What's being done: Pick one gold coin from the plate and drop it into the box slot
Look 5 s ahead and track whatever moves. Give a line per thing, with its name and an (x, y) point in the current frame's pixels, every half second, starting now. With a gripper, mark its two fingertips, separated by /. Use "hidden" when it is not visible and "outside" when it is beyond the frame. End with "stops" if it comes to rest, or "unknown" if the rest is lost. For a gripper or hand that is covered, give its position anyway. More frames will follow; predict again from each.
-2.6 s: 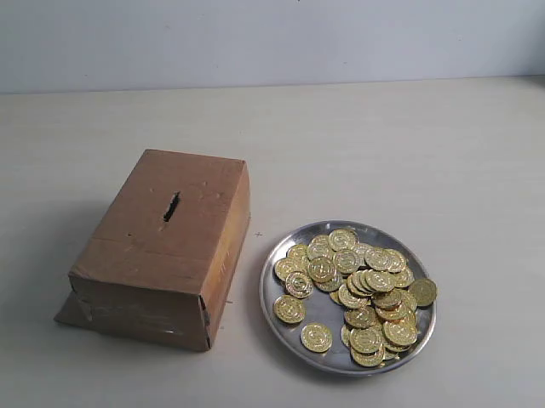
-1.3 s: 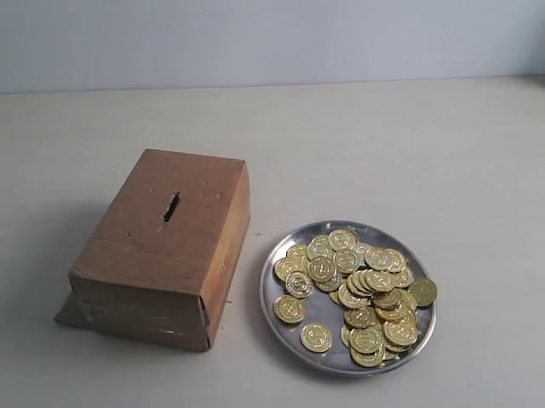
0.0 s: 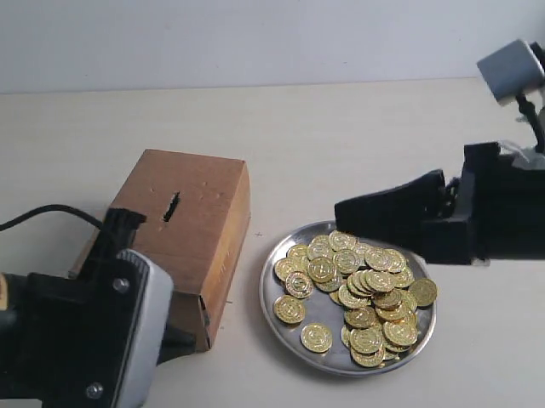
robot's left gripper: (189, 347)/(188, 348) (347, 275)/(347, 275) (346, 280)/(346, 280) (244, 201)/(243, 202) (181, 291)/(181, 291) (195, 274)/(194, 275) (195, 274)/(194, 275) (195, 274)/(195, 275) (195, 274)/(195, 274) (195, 274)/(195, 274) (198, 270)/(198, 271)
robot's right gripper: (336, 217)/(336, 217) (411, 126)/(411, 126) (390, 158)/(390, 158) (334, 197)/(337, 196) (309, 218)/(313, 216) (292, 245)/(316, 213) (299, 272)/(321, 234) (295, 283)/(315, 243) (299, 278)/(321, 242) (307, 281)/(327, 244) (305, 297)/(322, 257)

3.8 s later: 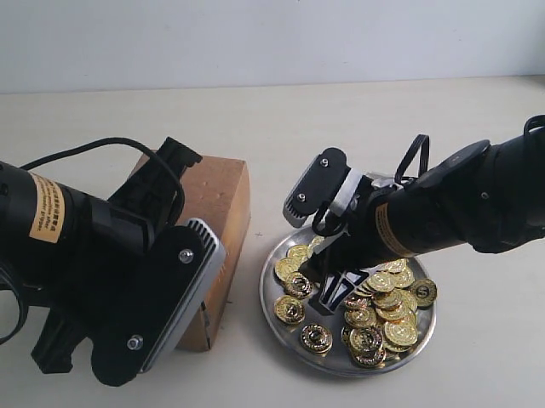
round metal plate of coins: (348, 298) (348, 298) (348, 298) (348, 298) (345, 301) (341, 304) (338, 307) stops
robot's right gripper: (299, 278)/(321, 242) (302, 279)/(323, 242) (311, 289)/(330, 252) (301, 291)/(319, 251) (293, 287)/(312, 249) (292, 271)/(318, 238) (299, 270)/(328, 240) (293, 281)/(320, 250) (299, 283)/(326, 252) (303, 290)/(329, 258) (298, 284)/(323, 257)

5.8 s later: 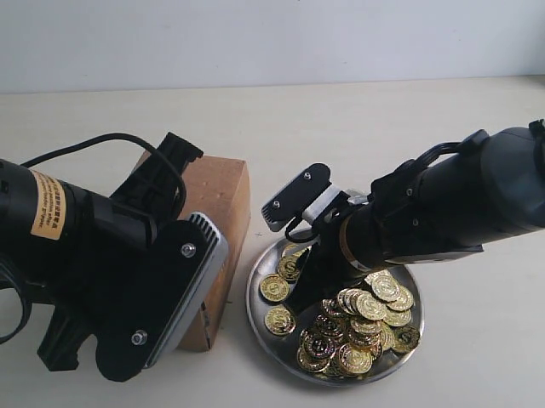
robot's left gripper: (199, 270)/(199, 271) (199, 270)/(199, 271) (199, 270)/(199, 271) (199, 270)/(199, 271) (199, 270)/(199, 271) (199, 270)/(199, 271) (199, 270)/(199, 271) (199, 270)/(199, 271) (199, 271)/(199, 272) (228, 273)/(227, 274) (221, 272)/(221, 273)
robot's right gripper: (304, 282)/(327, 258) (303, 281)/(324, 258) (301, 275)/(323, 252) (301, 279)/(323, 255) (297, 281)/(321, 255) (297, 284)/(320, 258) (298, 280)/(318, 256) (300, 273)/(322, 250) (295, 251)/(320, 231) (294, 237)/(324, 221) (265, 321)/(288, 288)

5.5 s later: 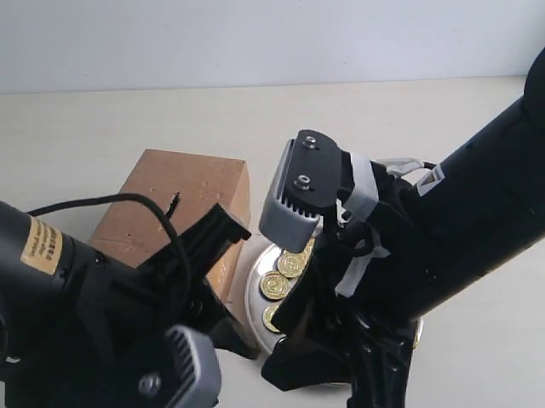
robot's left gripper: (254, 348)/(208, 399) (268, 327)/(232, 370) (281, 355)/(248, 391) (299, 406)/outside outside outside outside outside outside (282, 403)/(281, 406) (179, 77)/(181, 77)
robot's right gripper: (274, 383)/(281, 332) (266, 401)/(271, 345) outside/(263, 354) outside/(268, 397) outside outside outside outside outside/(250, 406) (350, 337)/(356, 239) outside

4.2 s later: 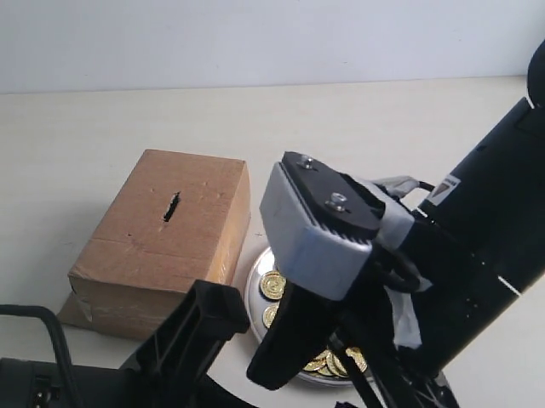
gold coin: hidden (207, 165) (129, 179) (145, 200) (160, 202) (168, 199) hidden hidden hidden hidden hidden
robot's left gripper: outside (234, 238)/(234, 241) (132, 170)/(134, 171) (149, 214)/(150, 214) (175, 204)/(177, 204) (170, 200)/(172, 201) (165, 212)/(177, 215) (150, 202)/(191, 214) outside outside outside
robot's right gripper: outside/(260, 390) (440, 242)/(477, 149) outside outside outside outside outside outside outside outside (531, 240)/(531, 240)

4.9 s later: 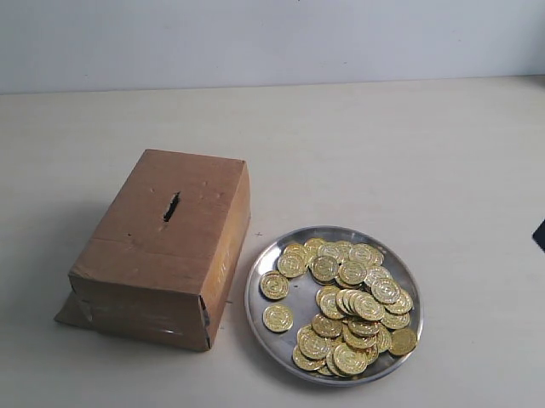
robot's right gripper: (540, 228)/(540, 228) (529, 243)/(529, 243) outside outside outside outside outside outside outside outside outside

